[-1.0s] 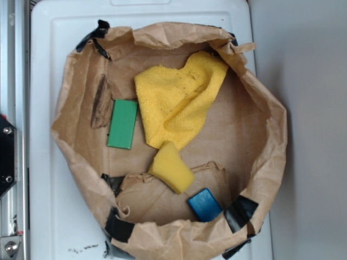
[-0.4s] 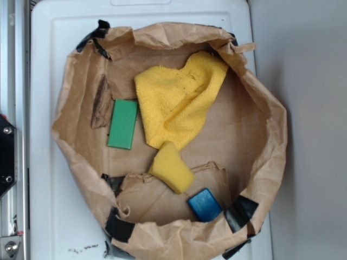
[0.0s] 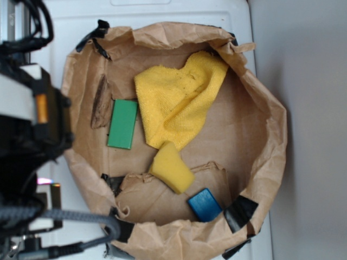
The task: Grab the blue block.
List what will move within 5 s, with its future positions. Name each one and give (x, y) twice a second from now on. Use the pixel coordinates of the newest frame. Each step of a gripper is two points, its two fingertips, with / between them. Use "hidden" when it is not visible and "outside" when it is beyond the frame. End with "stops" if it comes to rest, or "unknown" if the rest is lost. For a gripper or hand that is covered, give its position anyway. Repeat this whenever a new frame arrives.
blue block: (209, 212) (209, 212) (209, 212) (209, 212) (209, 212) (209, 212) (209, 212) (210, 215) (212, 220) (213, 221) (209, 217)
black robot gripper: (14, 122)/(62, 122) (17, 121)/(66, 121) (41, 122)/(92, 123) (150, 90)/(206, 105) (166, 103)/(217, 127) (175, 112)/(221, 137) (173, 135)/(216, 156) (178, 169)/(220, 185) (185, 196)/(225, 205) (194, 210)/(224, 206) (194, 211)/(217, 201)

